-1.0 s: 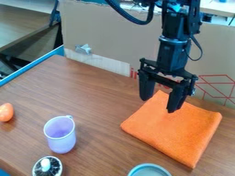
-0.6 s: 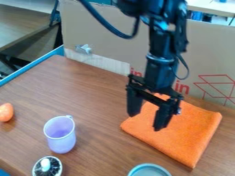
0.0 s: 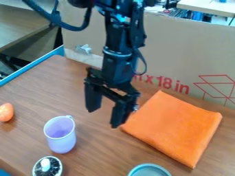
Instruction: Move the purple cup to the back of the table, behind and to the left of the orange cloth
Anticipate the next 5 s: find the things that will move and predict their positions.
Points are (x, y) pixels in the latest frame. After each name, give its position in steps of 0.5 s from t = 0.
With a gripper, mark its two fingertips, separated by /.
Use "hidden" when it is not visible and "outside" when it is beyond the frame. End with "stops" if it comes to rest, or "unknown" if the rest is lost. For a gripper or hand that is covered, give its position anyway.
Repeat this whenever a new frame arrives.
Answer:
purple cup: (60, 134) (60, 134) (60, 134) (60, 134) (60, 134) (64, 127) (72, 117) (85, 103) (99, 89) (104, 85) (104, 85)
black robot gripper: (91, 111)/(114, 127) (67, 112)/(89, 129) (56, 118)/(79, 135) (54, 126)/(77, 142) (57, 131)/(75, 143) (66, 127)/(76, 133) (77, 118)/(82, 122) (90, 104)/(95, 107) (103, 89)/(108, 92) (106, 80)/(115, 85) (102, 62)/(124, 72)

